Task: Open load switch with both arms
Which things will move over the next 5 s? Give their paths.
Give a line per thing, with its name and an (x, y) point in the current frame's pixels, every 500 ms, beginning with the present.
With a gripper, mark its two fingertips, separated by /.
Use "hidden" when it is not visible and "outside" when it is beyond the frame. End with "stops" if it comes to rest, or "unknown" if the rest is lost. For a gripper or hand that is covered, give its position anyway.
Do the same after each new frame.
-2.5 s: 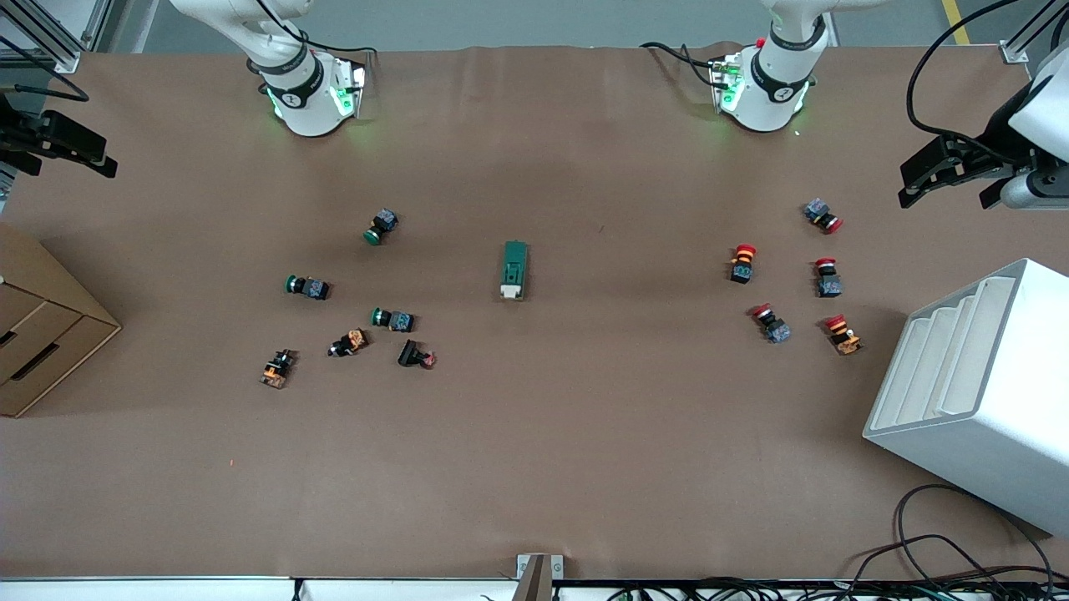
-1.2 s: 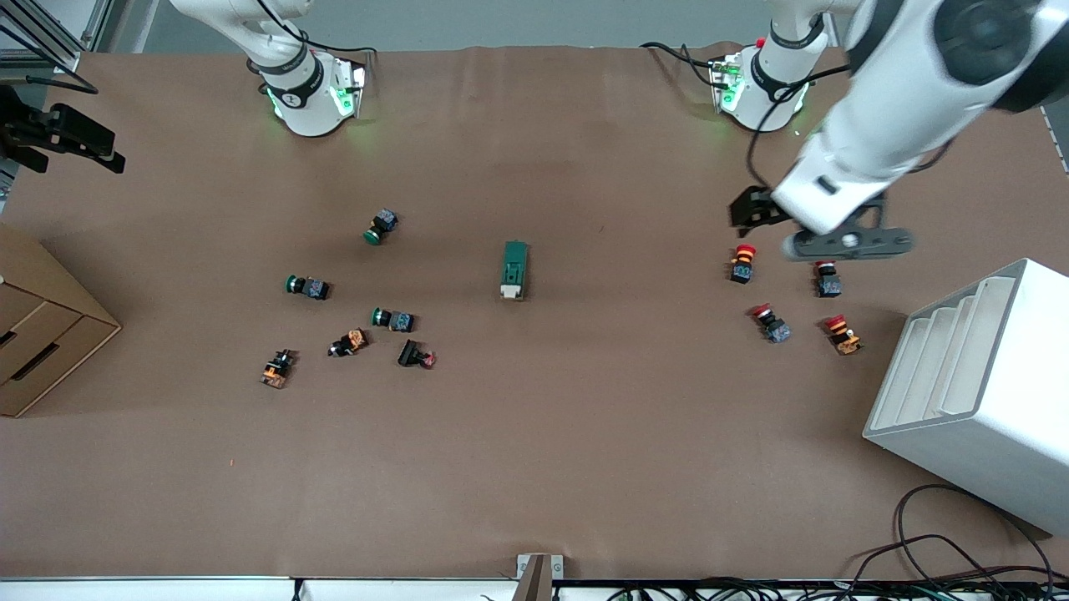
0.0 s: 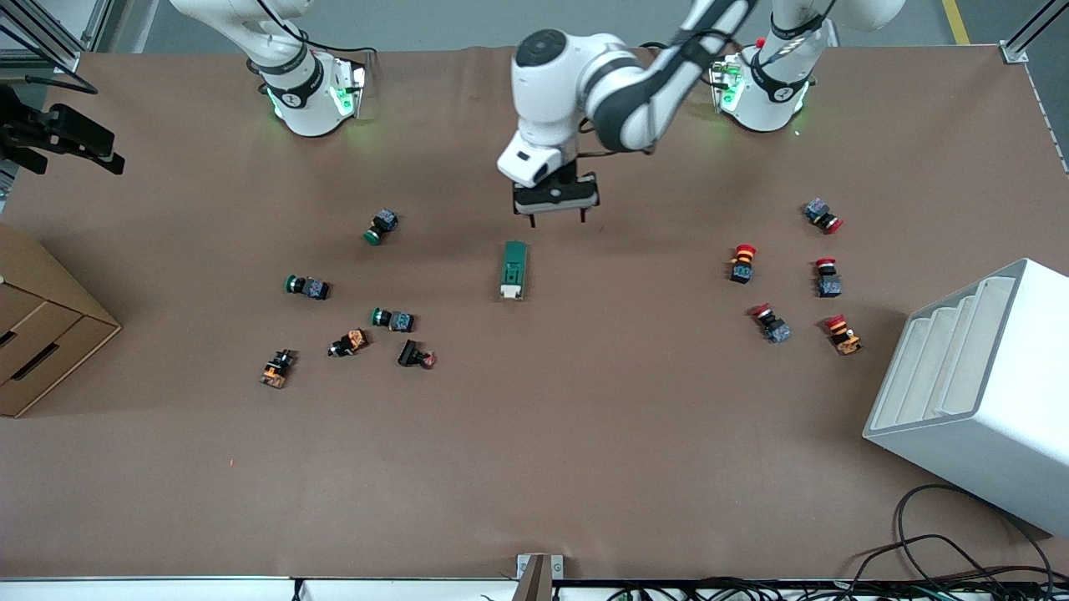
robot's left gripper: (535, 223)/(581, 218) (511, 225)/(552, 218) (508, 236)/(547, 234) (501, 239)/(541, 238) stops
robot's right gripper: (52, 170)/(123, 169) (66, 216)/(134, 216) (98, 257)/(161, 257) (188, 255)/(244, 275) (342, 267)/(379, 306) (424, 269)/(445, 314) (487, 268)/(496, 311) (500, 266)/(507, 308) (508, 253)/(516, 295) (511, 236)/(521, 278) (512, 227)/(523, 270)

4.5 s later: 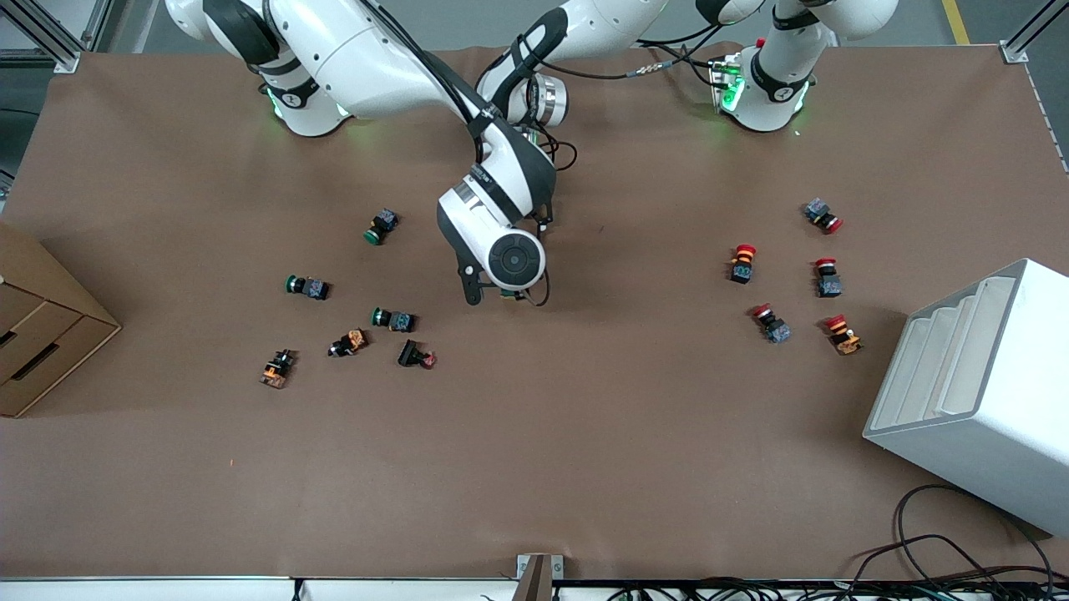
robot's right gripper: (511, 236)/(521, 278) (512, 227)/(523, 270) (512, 249)/(521, 293) (508, 243)/(520, 286) (502, 236)/(513, 278) (504, 222)/(517, 264) (499, 210)/(513, 252) (498, 207)/(511, 248) (499, 207)/(512, 247) (494, 216)/(510, 256) (418, 258)/(452, 294)

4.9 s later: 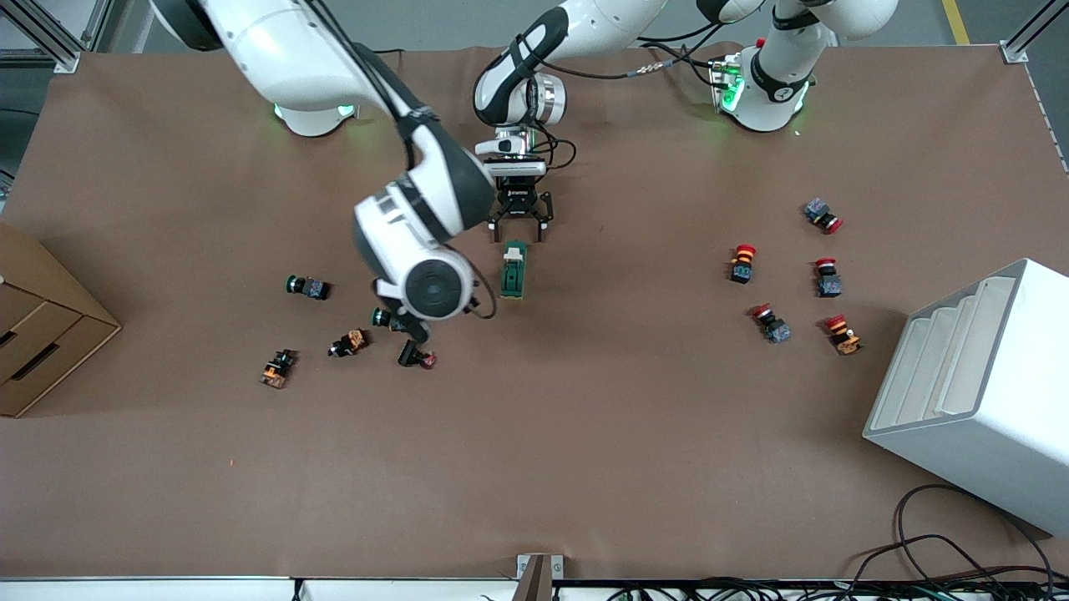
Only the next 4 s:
robot's left gripper: (500, 241)/(540, 240) (503, 247)/(545, 240) (534, 278)/(585, 261) (663, 325)/(720, 296) (847, 336)/(903, 300) (949, 259)/(1022, 236) (926, 207)/(1002, 197) (917, 187)/(993, 177) (899, 186)/(974, 182)
robot's right gripper: (434, 251)/(464, 288) (329, 281)/(375, 308) (187, 303)/(243, 313) (97, 311)/(159, 312) (64, 307)/(133, 304) (70, 290)/(135, 290) (62, 283)/(129, 283) (48, 262)/(117, 262) (30, 226)/(101, 226)

